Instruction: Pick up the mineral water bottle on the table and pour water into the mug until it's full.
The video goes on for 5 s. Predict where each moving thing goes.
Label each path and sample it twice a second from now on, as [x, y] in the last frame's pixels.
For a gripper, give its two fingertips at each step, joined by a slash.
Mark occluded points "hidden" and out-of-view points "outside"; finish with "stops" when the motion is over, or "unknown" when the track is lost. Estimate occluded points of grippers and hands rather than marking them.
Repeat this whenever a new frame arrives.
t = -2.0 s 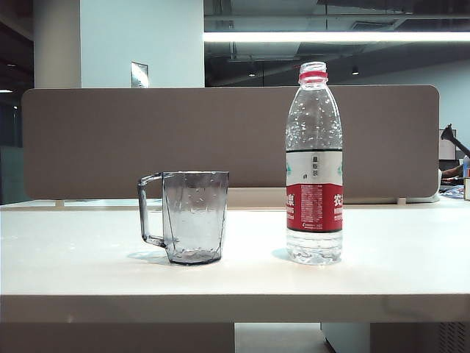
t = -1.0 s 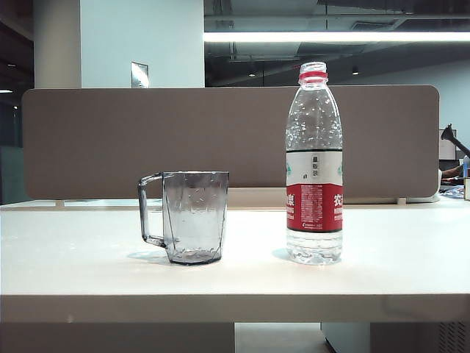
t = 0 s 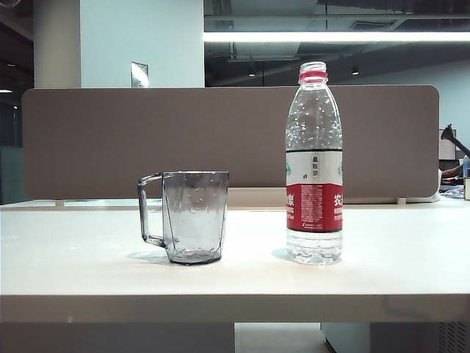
clear water bottle with red label: [314, 168] [314, 168] [314, 168] [314, 168] [314, 168] [314, 168] [314, 168] [314, 168] [314, 168] [313, 168] [304, 167]
robot's left gripper: [19, 1]/[19, 1] [10, 0]/[10, 0] stops
robot's right gripper: outside outside outside outside outside outside outside [402, 110]/[406, 111] [349, 138]/[413, 150] [301, 173]/[360, 183] [277, 189]/[331, 197]

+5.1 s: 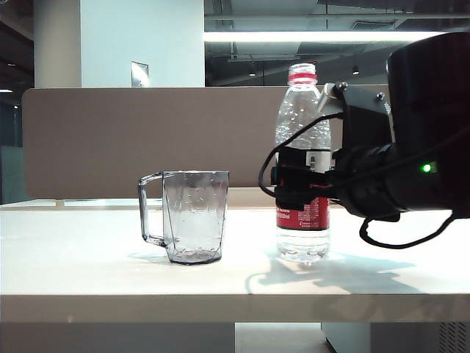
clear water bottle with red label: [303, 167] [308, 166] [304, 167] [299, 163] [295, 145] [282, 134] [285, 138] [297, 142] [304, 143] [307, 142] [306, 126]
robot's right gripper: [278, 190]/[332, 198] [267, 175]/[317, 184] [277, 187]/[307, 191] [278, 190]/[293, 189] [280, 166]/[293, 162] [278, 159]/[287, 150] [292, 161]/[298, 149] [304, 160]/[307, 147] [313, 160]/[314, 146] [317, 157]/[315, 142] [317, 136]/[315, 122]

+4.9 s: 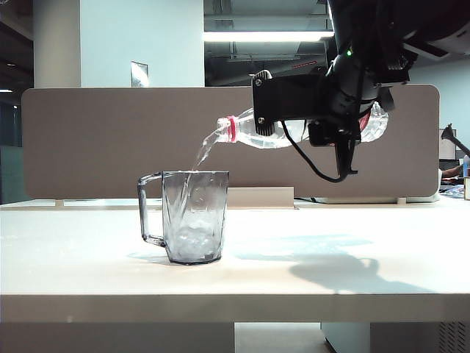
clear water bottle with red label: [305, 126] [307, 126] [307, 125] [305, 119] [304, 116] [304, 115] [303, 115] [299, 115] [285, 112] [286, 104] [296, 102]
robot's right gripper: [315, 137]/[314, 122] [318, 136]/[316, 121] [317, 134]/[315, 120] [316, 128]/[314, 114] [315, 125]/[313, 110] [314, 125]/[312, 110] [313, 125]/[311, 110] [310, 124]/[308, 109] [298, 121]/[295, 106] [294, 124]/[299, 110] [282, 130]/[297, 130]

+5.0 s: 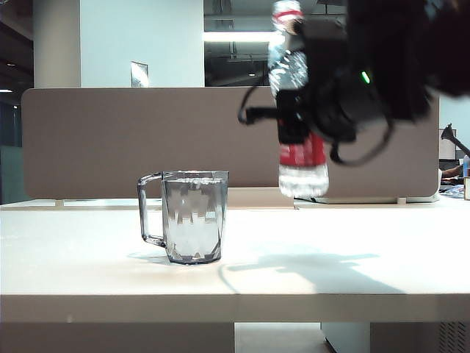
clear water bottle with red label: [297, 102] [310, 152] [310, 166] stops
robot's right gripper: [283, 131]/[298, 131] [294, 181]/[309, 182] [275, 192]/[330, 195] [357, 169]/[392, 173] [419, 145]/[420, 145] outside outside outside stops

